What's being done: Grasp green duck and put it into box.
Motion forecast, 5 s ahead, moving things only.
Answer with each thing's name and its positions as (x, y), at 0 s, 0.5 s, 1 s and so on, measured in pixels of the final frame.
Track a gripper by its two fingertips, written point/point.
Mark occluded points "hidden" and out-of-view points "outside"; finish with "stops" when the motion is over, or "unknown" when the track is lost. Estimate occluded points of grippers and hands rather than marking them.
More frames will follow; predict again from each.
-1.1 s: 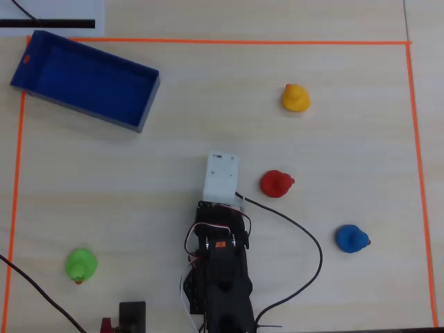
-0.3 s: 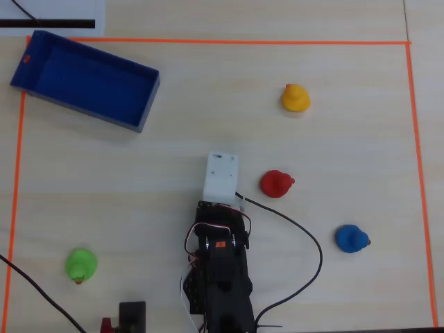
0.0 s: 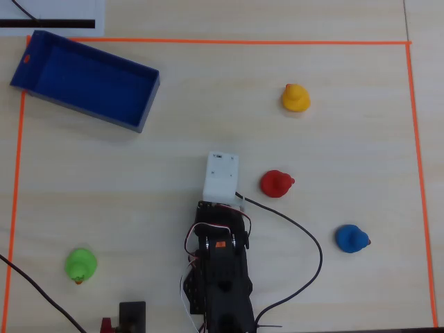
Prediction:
gripper: (216, 205)/(215, 205) (216, 205)/(215, 205) (216, 205)/(215, 205) (215, 205)/(214, 205) (211, 193)/(211, 193) (158, 193)/(133, 202) (111, 229)/(86, 251) (82, 246)/(56, 268) (86, 253)/(60, 273) (91, 258)/(65, 277) (89, 261)/(63, 280)

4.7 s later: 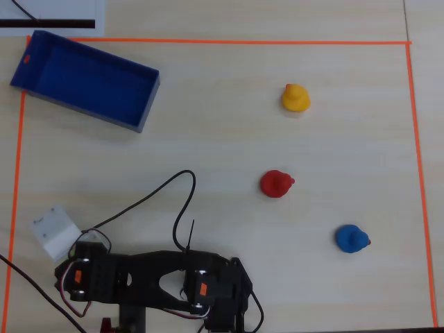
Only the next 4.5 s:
green duck: hidden (84, 262) (84, 251) (90, 139) (98, 76) (106, 88) (113, 98) stops
gripper: (91, 261)/(64, 280) (91, 261)/(65, 279) (93, 261)/(87, 265) (72, 127)/(65, 126) (108, 76)/(102, 73) (107, 100)/(78, 92) (132, 92)/(132, 92) (192, 155)/(192, 155) (202, 191)/(202, 191) (209, 205)/(209, 205)

